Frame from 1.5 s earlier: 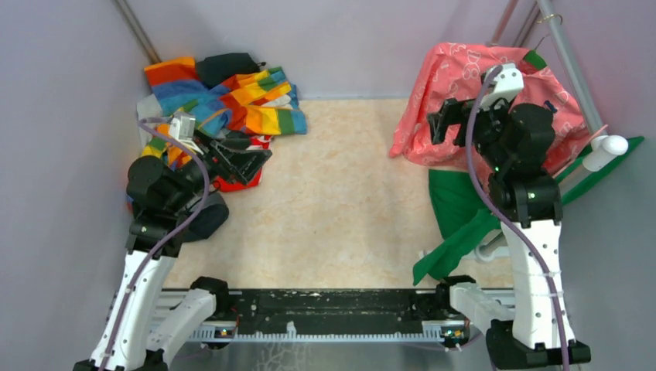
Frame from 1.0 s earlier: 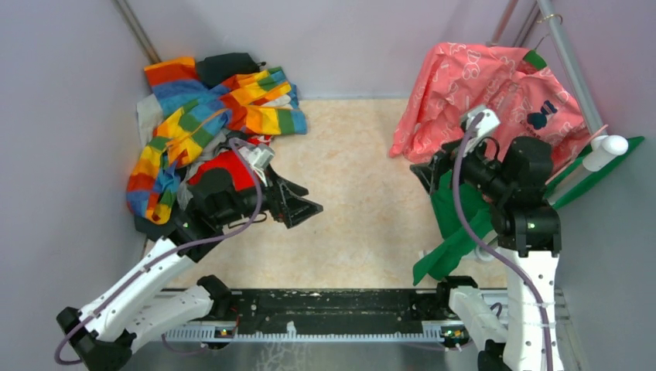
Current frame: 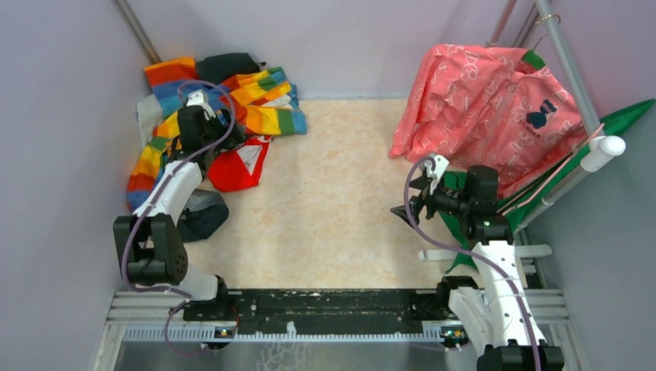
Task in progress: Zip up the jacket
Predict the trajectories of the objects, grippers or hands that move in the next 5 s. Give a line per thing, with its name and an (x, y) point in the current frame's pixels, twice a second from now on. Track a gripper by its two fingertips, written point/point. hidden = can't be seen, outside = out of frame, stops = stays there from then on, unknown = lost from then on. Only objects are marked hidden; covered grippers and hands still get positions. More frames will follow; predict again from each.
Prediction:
rainbow striped jacket: (205, 123) (232, 124) (259, 125) (285, 126) (335, 186) (346, 198) (341, 192) stops
green garment: (525, 191) (525, 191) (525, 191) (525, 191) (525, 191) (525, 191) (525, 187) (529, 177) (521, 190) (515, 202) (513, 210)
pink wire hanger: (551, 171) (551, 171) (550, 170) (549, 170) (549, 170) (549, 170) (544, 167) (532, 159) (552, 167) stops
robot's left gripper: (219, 136)/(241, 128) (207, 118)/(231, 123) (215, 119)/(215, 119) (275, 80)/(275, 80) (336, 130)/(336, 130) (351, 131)/(351, 131) (274, 176)/(290, 181) (291, 200)/(302, 208) (302, 202)/(310, 209) (298, 202)/(305, 209) (295, 202)/(302, 206)
robot's right gripper: (391, 208)/(407, 184) (385, 214)/(399, 188) (385, 214)/(399, 188) (385, 216)/(398, 190) (385, 216)/(398, 190) (387, 212)/(403, 187) (385, 207)/(401, 184) (371, 210)/(380, 186) (387, 243)/(390, 213) (389, 259)/(386, 228) (368, 230)/(368, 199)

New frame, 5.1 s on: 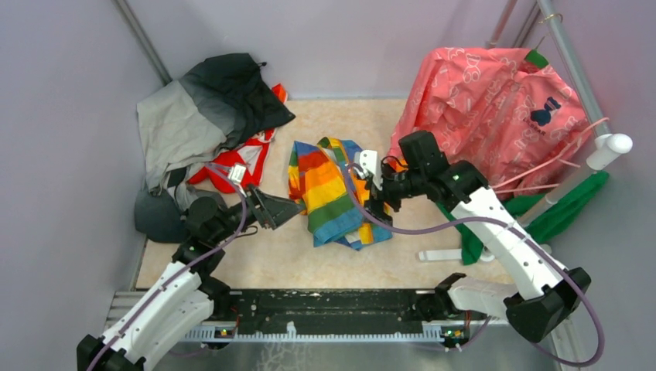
rainbow striped jacket: (340, 192) (340, 192) (340, 192) (340, 192) (340, 193) (339, 193) (338, 200) (337, 207) stops
pink wire hanger: (547, 168) (549, 172) (550, 175) (552, 178) (552, 179) stops
robot's left gripper: (294, 201)/(302, 205) (297, 196)/(307, 199) (292, 192)/(304, 196) (272, 200)/(287, 202) (303, 222)/(318, 219) (307, 220)/(307, 220) (281, 225)/(281, 225) (279, 210)/(295, 211) (314, 194)/(324, 192) (323, 191)/(332, 186) (335, 188)/(338, 186)
robot's right gripper: (361, 220)/(364, 189) (348, 215)/(348, 181) (340, 217)/(340, 185) (332, 214)/(339, 188) (351, 188)/(364, 177) (362, 188)/(371, 183) (359, 192)/(359, 191) (364, 212)/(364, 212) (363, 215)/(364, 212) stops

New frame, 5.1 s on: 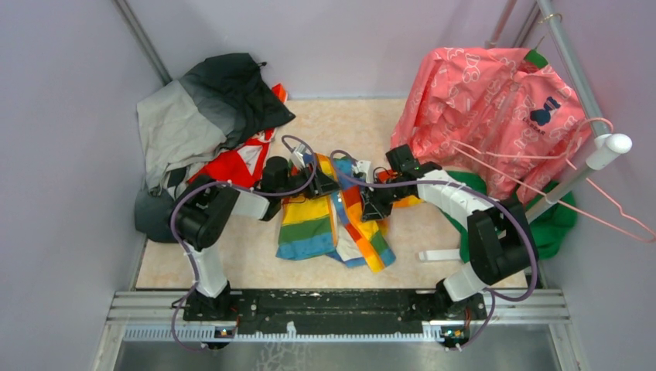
robot's left gripper: (338, 189)/(342, 186) (343, 185)/(343, 185) stops
robot's right gripper: (361, 220)/(362, 218) (363, 224)/(363, 221) (364, 223)/(361, 202) (349, 217)/(349, 203) (348, 206)/(350, 194) (347, 200)/(348, 194) (350, 199)/(350, 197) (349, 205)/(351, 197) (345, 201)/(347, 196) (348, 200)/(349, 198) (350, 205)/(350, 204)

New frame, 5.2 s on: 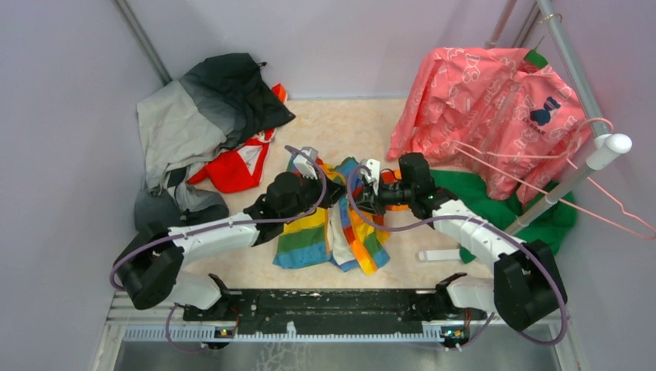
rainbow striped jacket: (333, 214) (332, 214) (331, 214) (331, 214) (331, 214) (331, 214) (331, 214) (331, 214) (329, 214) (324, 210) (319, 206)
robot's left gripper: (347, 185)/(347, 185) (344, 179)/(344, 179) (347, 181)/(347, 181) (348, 183)/(348, 183) (348, 184)/(348, 184) (349, 183)/(349, 183) (349, 182)/(349, 182) (345, 176)/(345, 176) (338, 169)/(338, 169) (316, 153)/(316, 153) (308, 140)/(308, 140)
robot's right gripper: (348, 207)/(349, 205) (345, 209)/(346, 206) (345, 205)/(346, 200) (347, 199)/(348, 195) (347, 200)/(348, 197) (347, 198)/(348, 194) (347, 196)/(347, 196) (346, 198)/(346, 198) (341, 207)/(341, 207) (345, 207)/(345, 207) (340, 222)/(340, 222)

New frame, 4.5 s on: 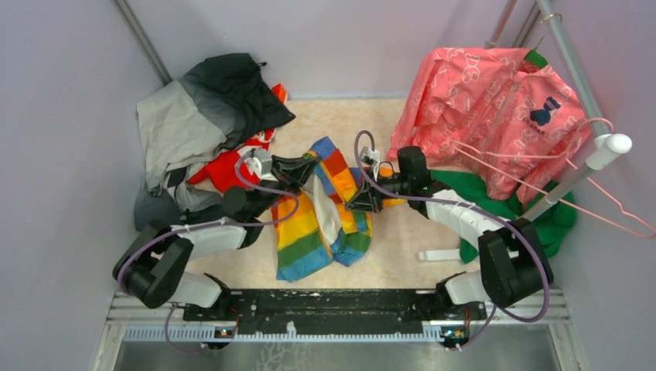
rainbow striped jacket: (324, 210) (319, 206) (315, 202) stops
robot's left gripper: (318, 155)/(318, 155) (309, 140)/(309, 140) (297, 134)/(297, 134) (304, 139)/(304, 139) (303, 148)/(314, 155) (291, 191)/(302, 194) (316, 213)/(325, 209) (334, 194)/(338, 191) (346, 188)/(346, 188) (336, 197)/(341, 196) (329, 205)/(336, 205)
robot's right gripper: (345, 207)/(345, 207) (340, 222)/(340, 222) (342, 215)/(342, 214) (349, 210)/(349, 210) (349, 210)/(349, 210) (349, 211)/(349, 211) (348, 213)/(348, 212) (347, 215)/(347, 215) (346, 214)/(346, 214) (347, 212)/(347, 212) (346, 221)/(346, 220)

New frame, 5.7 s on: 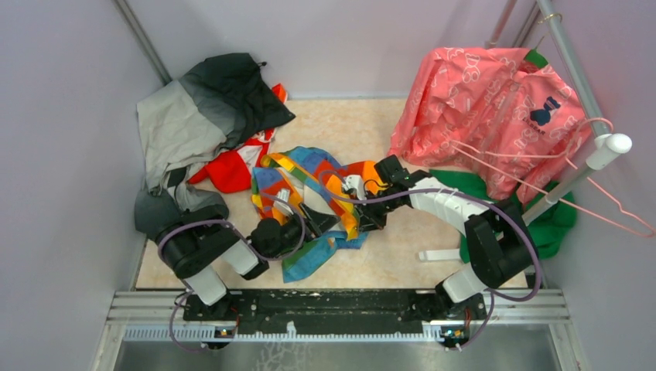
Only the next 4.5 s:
robot's left gripper: (329, 221)/(339, 217) (343, 214)/(349, 210) (354, 213)/(354, 213) (361, 202)/(361, 202) (368, 183)/(368, 183) (360, 185)/(360, 185) (352, 196)/(352, 196) (352, 209)/(352, 209) (353, 208)/(353, 208) (318, 186)/(327, 202)
robot's right gripper: (358, 232)/(358, 232) (357, 233)/(357, 233) (358, 233)/(358, 233) (361, 225)/(362, 225) (365, 211)/(365, 211) (362, 215)/(362, 215) (365, 227)/(365, 215) (354, 225)/(353, 198) (347, 219)/(347, 214) (346, 217)/(346, 217)

